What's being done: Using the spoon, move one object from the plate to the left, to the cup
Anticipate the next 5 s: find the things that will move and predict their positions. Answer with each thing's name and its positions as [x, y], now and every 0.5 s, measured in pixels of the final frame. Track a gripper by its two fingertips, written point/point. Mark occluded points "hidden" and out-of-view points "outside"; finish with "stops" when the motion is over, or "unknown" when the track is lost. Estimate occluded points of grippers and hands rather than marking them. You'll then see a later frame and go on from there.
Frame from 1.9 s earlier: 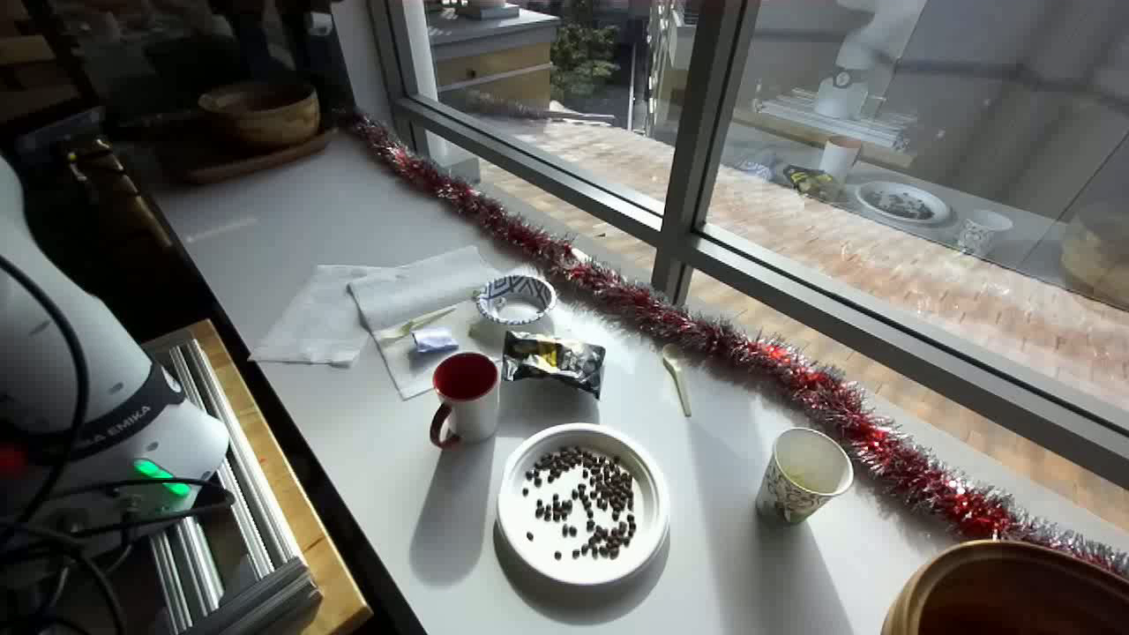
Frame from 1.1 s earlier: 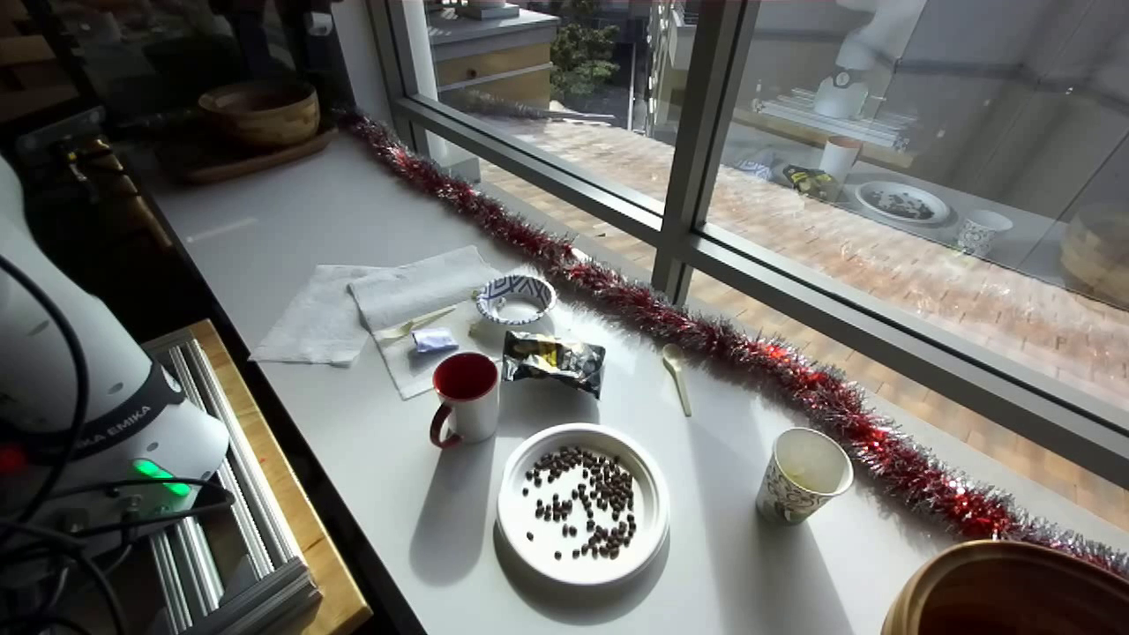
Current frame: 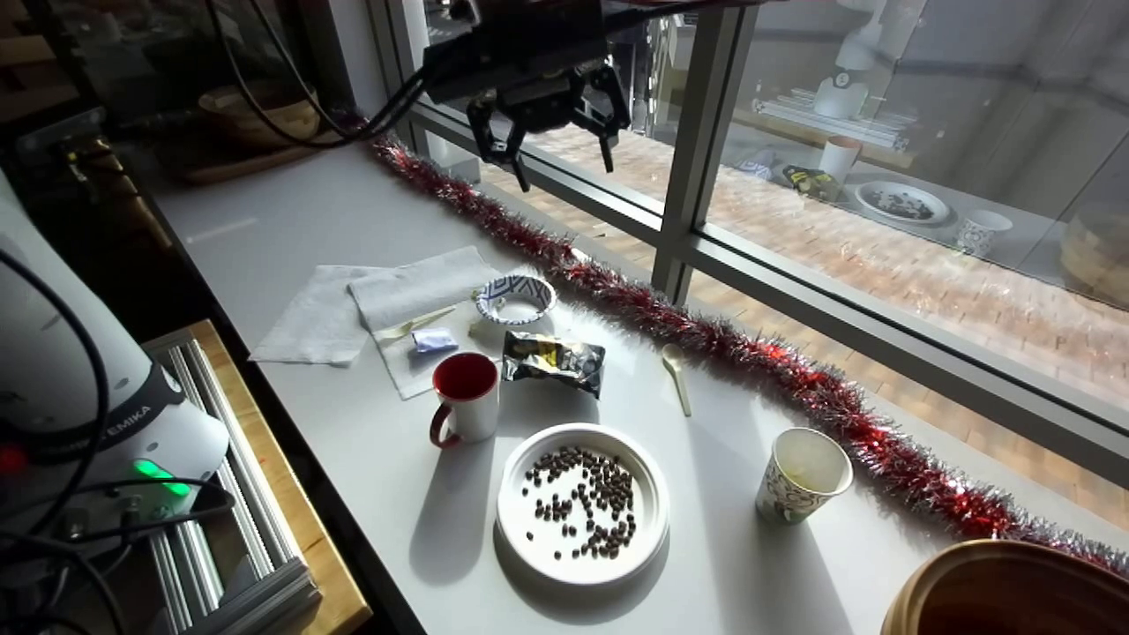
gripper: [607, 170]/[531, 187] [603, 183]/[536, 199] [636, 227]/[567, 241] [637, 232]/[568, 246] [645, 242]/[577, 251] [678, 290]/[616, 293] [693, 325]/[639, 328] [699, 350]/[648, 352] [705, 356]/[656, 358] [699, 365]/[660, 366] [690, 372]/[667, 372]

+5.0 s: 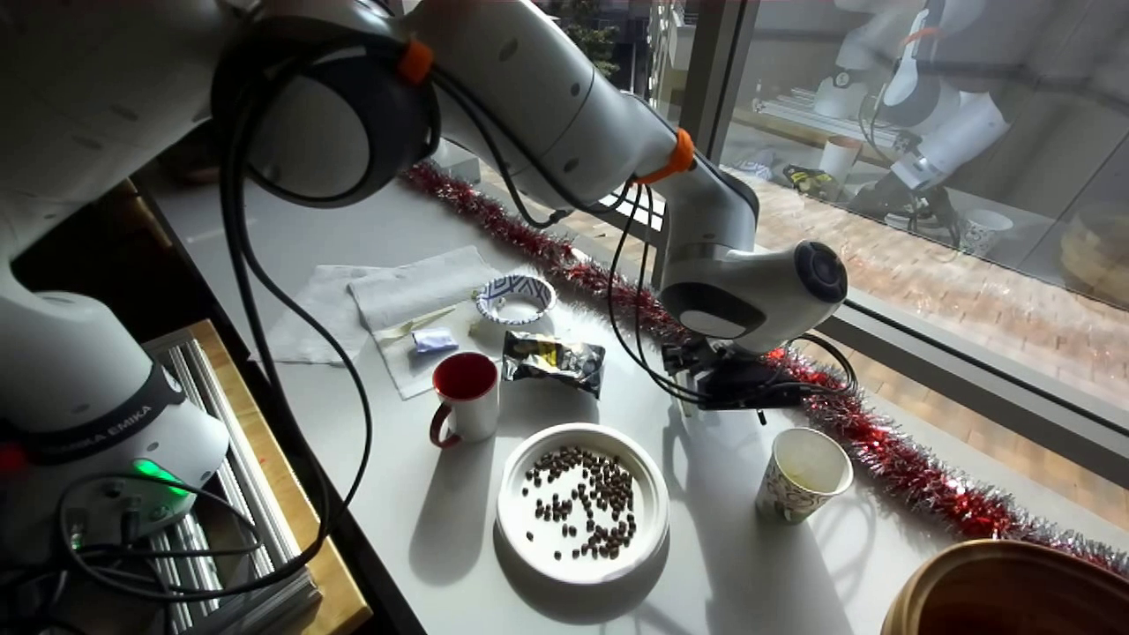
cream plastic spoon: [677, 379] [679, 378] [636, 341] [590, 302] [565, 284] [561, 284] [550, 284] [535, 291] [524, 304] [524, 314] [524, 315]
gripper: [690, 372]/[667, 372] [683, 374]/[675, 374] [655, 339]/[648, 340] [592, 302]/[586, 303] [565, 280]/[559, 281] [565, 282]/[559, 283] [551, 284]/[545, 285] [538, 289]/[532, 290] [524, 302]/[518, 303] stops

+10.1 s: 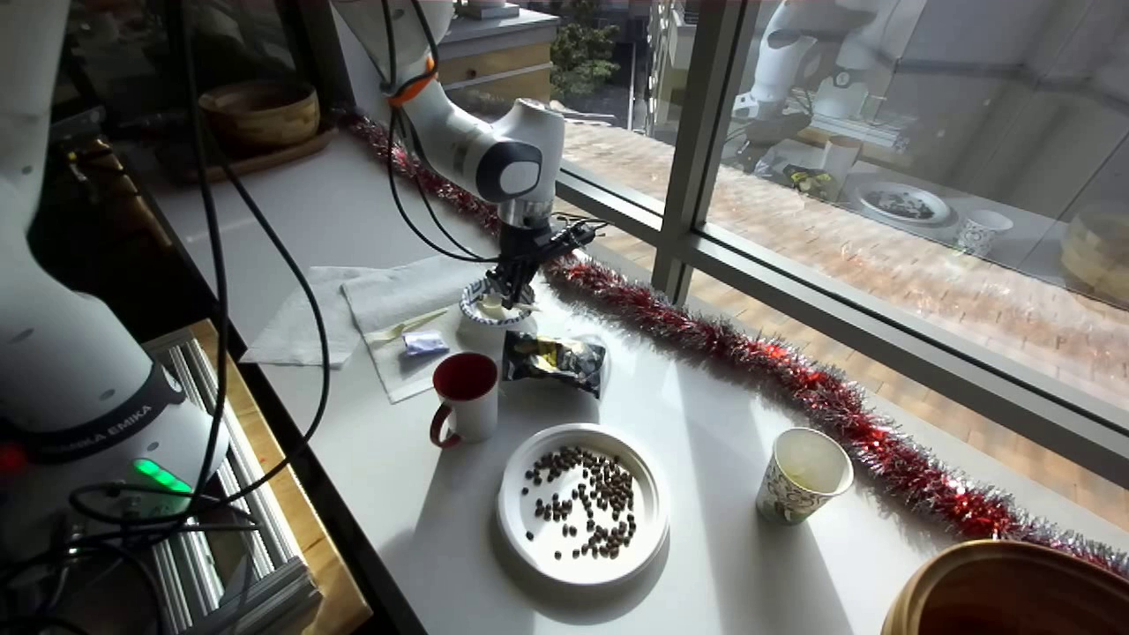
cream plastic spoon: [508, 307] [505, 302] [505, 302] [505, 297] [500, 303] [489, 324] [480, 339] [476, 351] [471, 357] stops
gripper: [512, 306]/[508, 308] [506, 301]/[502, 304] [510, 301]/[505, 303] [514, 295]/[510, 298] [503, 298]/[499, 300] [495, 322]/[493, 326] [487, 340]/[486, 345] [481, 350]/[479, 353] [486, 363]/[482, 365] [472, 364]/[466, 363] [468, 367]/[460, 364]

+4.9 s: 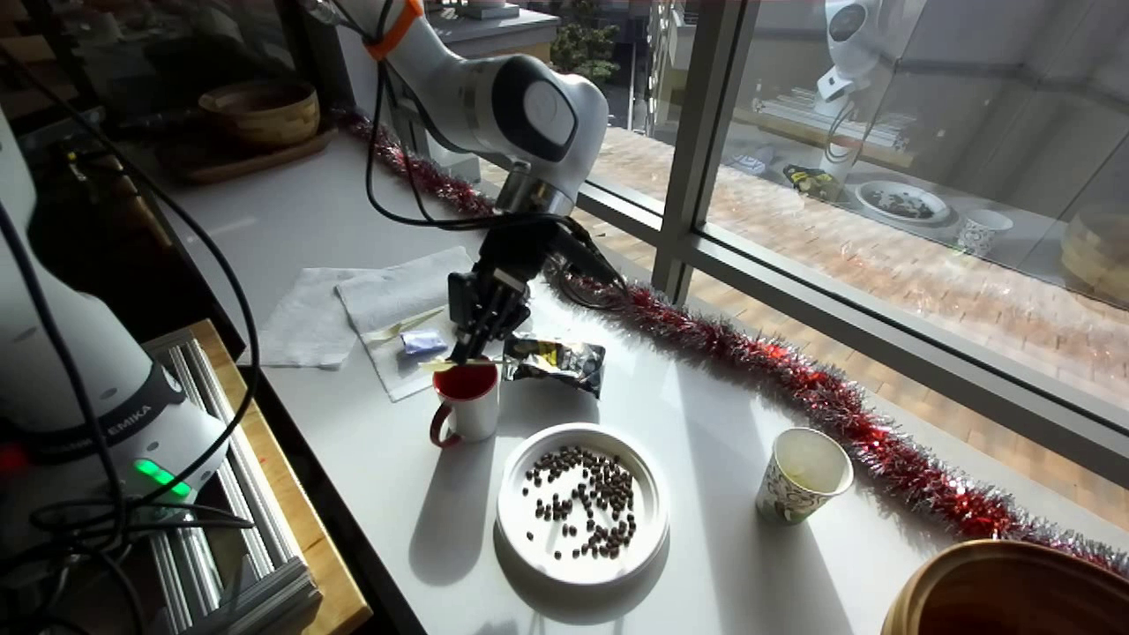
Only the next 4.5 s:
cream plastic spoon: [462, 362] [484, 349] [502, 333] [496, 292] [498, 273] [509, 287] [507, 296] [502, 302] stops
gripper: [466, 365]/[459, 363] [490, 362]/[482, 359] [506, 335]/[499, 334] [497, 291]/[491, 291] [504, 273]/[499, 274] [512, 286]/[507, 287] [508, 296]/[504, 297] [520, 284]/[501, 288] [544, 259]/[493, 260] [517, 230]/[457, 226]

